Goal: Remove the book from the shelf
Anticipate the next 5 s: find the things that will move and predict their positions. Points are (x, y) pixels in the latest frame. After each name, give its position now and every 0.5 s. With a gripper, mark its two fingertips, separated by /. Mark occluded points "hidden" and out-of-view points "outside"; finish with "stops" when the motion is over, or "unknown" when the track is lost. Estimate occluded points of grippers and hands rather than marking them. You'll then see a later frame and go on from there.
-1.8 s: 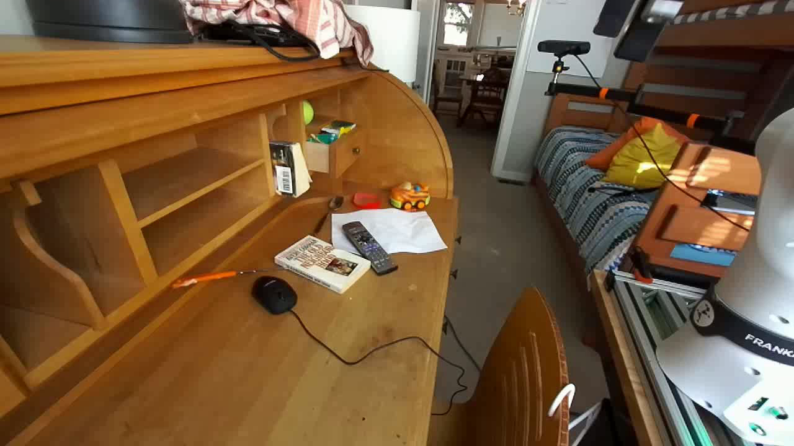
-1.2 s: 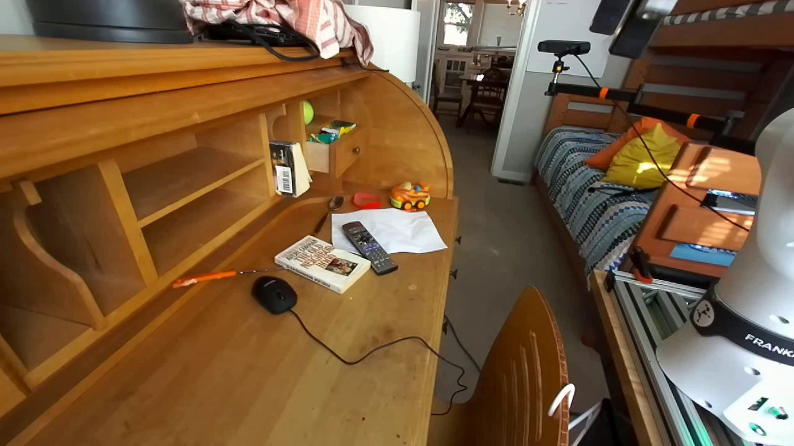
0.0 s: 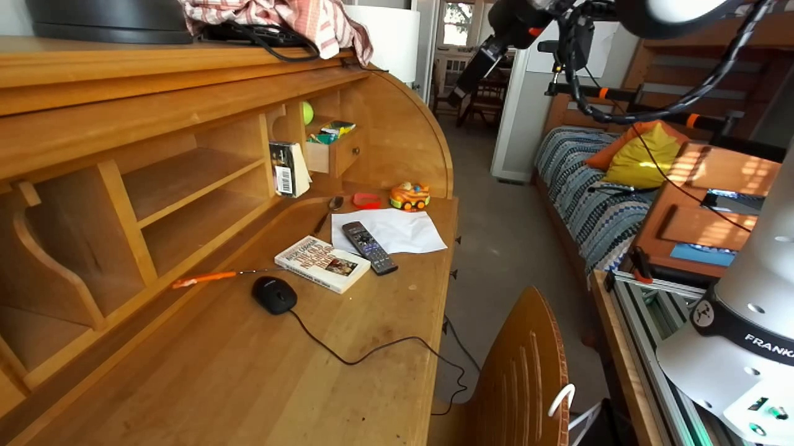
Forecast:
gripper: (467, 83)/(450, 105) (433, 123)/(421, 145) (428, 123)/(416, 146) (412, 131)/(400, 153) (398, 176)/(387, 198) (361, 200)/(349, 221) (337, 186)/(323, 207) (325, 169)/(307, 189) (316, 155)/(296, 174) (300, 147)/(280, 165) (287, 162)/(279, 169)

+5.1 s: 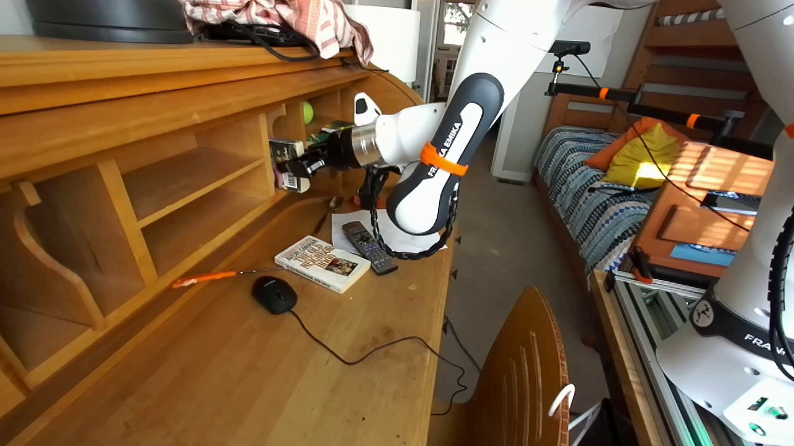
purple paperback book: (283, 165) (287, 167) (329, 180) (372, 196) (395, 179) (409, 152) (410, 150) (397, 144) (343, 114) (274, 90) (249, 24)
gripper: (286, 162)/(279, 169) (292, 166)/(285, 172) (352, 194)/(347, 200) (399, 212)/(394, 219) (409, 176)/(403, 184) (434, 159)/(429, 170) (435, 153)/(430, 168) (439, 154)/(434, 169) (381, 105)/(378, 124) (329, 83)/(330, 107) outside/(298, 27)

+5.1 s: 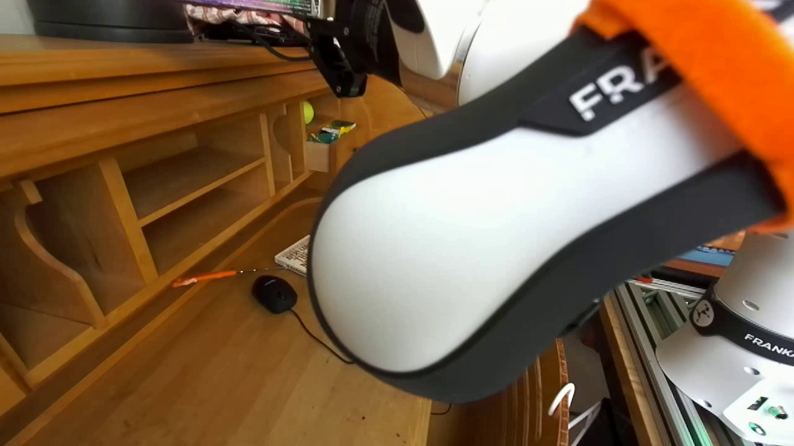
purple paperback book: (242, 6) (213, 5) (151, 25) (110, 17) (91, 15) (90, 18) (95, 22) (100, 27) (102, 28) (88, 28) (66, 27)
gripper: outside/(292, 10) outside/(267, 10) (229, 20)/(231, 49) (196, 9)/(200, 39) outside/(169, 31) outside/(173, 41) outside/(182, 31) outside/(225, 56) outside/(236, 22) outside/(225, 44) outside/(179, 29)

